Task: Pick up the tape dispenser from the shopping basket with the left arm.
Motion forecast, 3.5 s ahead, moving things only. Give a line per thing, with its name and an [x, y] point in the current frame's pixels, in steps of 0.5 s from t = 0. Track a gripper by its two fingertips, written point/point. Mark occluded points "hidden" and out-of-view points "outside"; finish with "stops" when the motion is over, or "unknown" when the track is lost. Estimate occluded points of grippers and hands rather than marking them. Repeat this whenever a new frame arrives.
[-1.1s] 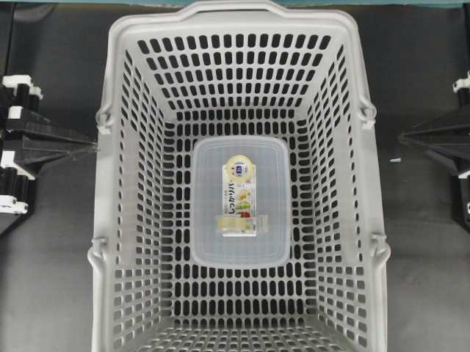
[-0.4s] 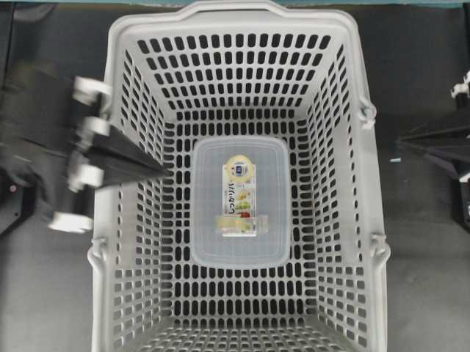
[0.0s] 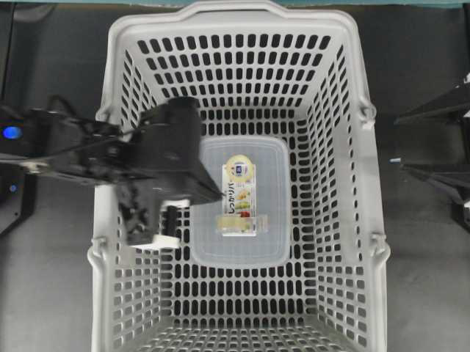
clear tape dispenser with yellowish tape: [242, 224] [242, 224] [245, 221] [249, 217] [245, 201] stops
left gripper: [222, 198]/[222, 194] [235, 235]/[233, 185] [239, 235]/[238, 194] [240, 226]/[242, 207] [237, 213]/[237, 189] stops

